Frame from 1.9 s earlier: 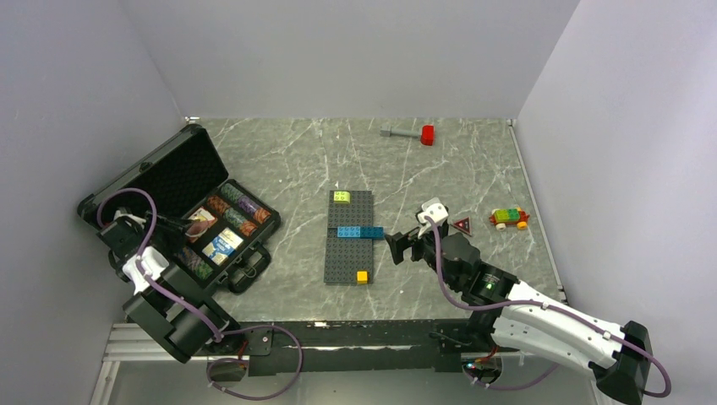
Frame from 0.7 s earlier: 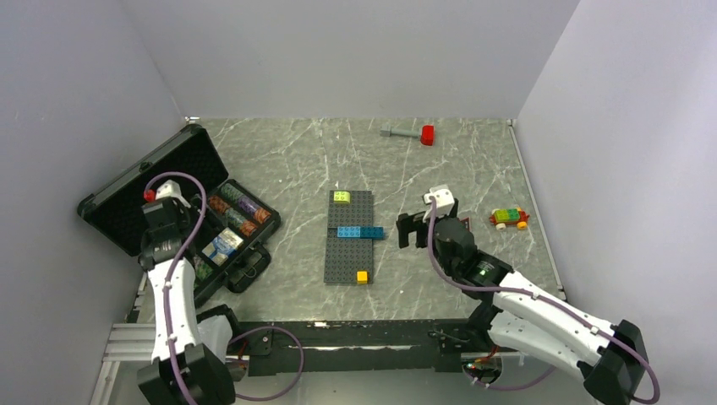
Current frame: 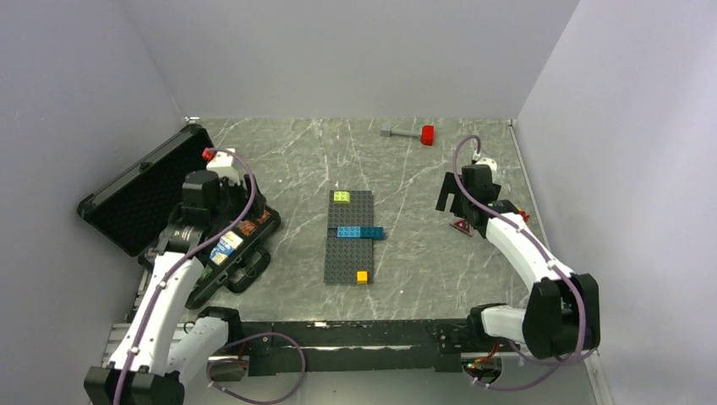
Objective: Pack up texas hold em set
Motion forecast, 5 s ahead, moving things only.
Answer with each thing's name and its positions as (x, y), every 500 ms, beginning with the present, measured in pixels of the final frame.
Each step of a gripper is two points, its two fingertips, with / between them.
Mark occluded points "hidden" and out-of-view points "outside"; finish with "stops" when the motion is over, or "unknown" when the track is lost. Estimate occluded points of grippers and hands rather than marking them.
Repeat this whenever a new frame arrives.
red triangular all-in button: (462, 226) (462, 226) hidden hidden hidden hidden hidden hidden hidden (361, 225) (358, 228)
robot's left gripper: (241, 199)/(264, 198) (243, 195)/(267, 196) (245, 196)/(269, 197) (246, 197)/(269, 198) (246, 197)/(269, 198) (246, 197)/(269, 198) (246, 197)/(269, 198) (254, 196)/(276, 197) (300, 185)/(318, 189) (342, 205)/(353, 209) (351, 222)/(360, 224)
robot's right gripper: (442, 203)/(474, 211) (451, 215)/(478, 231) (452, 222)/(477, 239) (452, 219)/(477, 235) (452, 221)/(477, 235) (453, 222)/(475, 235) (448, 224)/(469, 235) (424, 227)/(447, 231) (395, 224)/(417, 221) (366, 237)/(384, 223) (358, 242)/(376, 226)

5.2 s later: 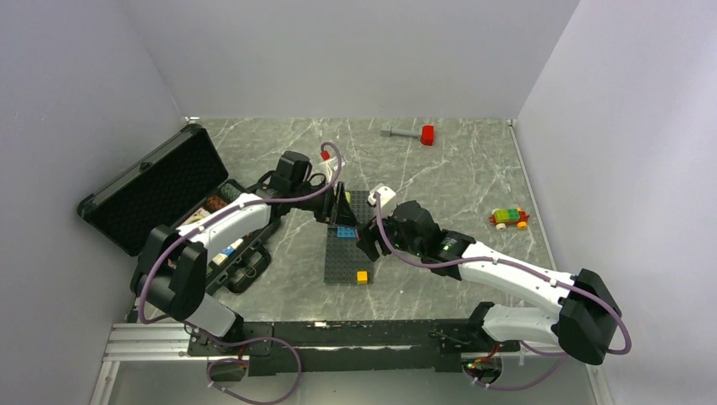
red triangular all-in button: (356, 230) (355, 230) (344, 215) (262, 206) (237, 221) (222, 232) (220, 238) stops
robot's left gripper: (353, 224)/(361, 226) (358, 228)/(359, 228) (340, 214)/(341, 214) (259, 203)/(260, 203) (223, 224)/(225, 223) (218, 234)/(219, 232) (212, 245)/(219, 234) (199, 250)/(217, 226) (184, 239)/(214, 220) (156, 182)/(195, 171) (112, 150)/(151, 135)
robot's right gripper: (358, 242)/(376, 226) (356, 240)/(374, 224) (353, 231)/(379, 211) (365, 224)/(393, 206) (376, 218)/(404, 202) stops

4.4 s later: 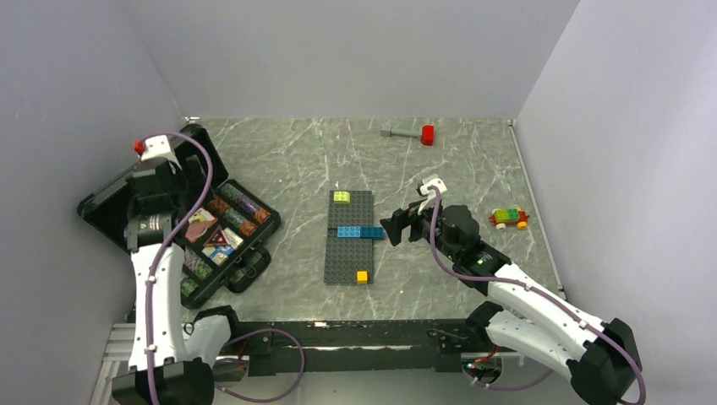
black poker set case: (185, 216) (185, 216) (185, 216) (187, 218) (197, 228) (208, 238) stops
robot's left gripper: (164, 197)/(201, 185) (117, 152)/(157, 137) (120, 150)/(154, 134) (135, 158)/(166, 141) (172, 167)/(202, 154) (201, 191)/(228, 181) (210, 229)/(229, 218) (216, 220)/(229, 213) stops
robot's right gripper: (381, 219)/(409, 204) (379, 222)/(406, 207) (381, 223)/(408, 208) (381, 225)/(408, 209) (382, 225)/(408, 210) (371, 233)/(395, 220) (320, 245)/(339, 234) (273, 261)/(285, 256) (258, 273)/(267, 271) (253, 271)/(261, 271) (247, 279)/(255, 279)

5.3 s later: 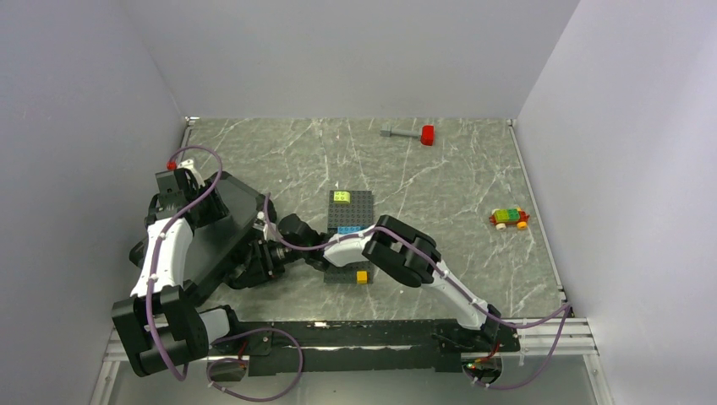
robot's right gripper: (241, 286)/(248, 285) (243, 282)/(250, 281) (244, 275)/(253, 273) (247, 274)/(257, 272) (244, 271)/(253, 269) (236, 262)/(243, 259) (231, 255)/(238, 252) (238, 259)/(246, 254) (244, 264)/(249, 261) stops

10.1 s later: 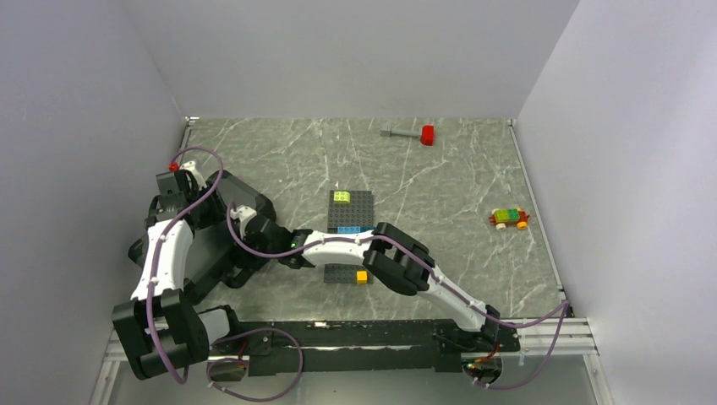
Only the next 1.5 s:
robot's left gripper: (218, 218)/(231, 212) (214, 226)/(231, 219) (204, 221)/(233, 210) (214, 209)/(246, 205)
robot's right gripper: (240, 265)/(242, 263) (243, 260)/(252, 252) (274, 251)/(294, 234) (374, 200)/(397, 199)

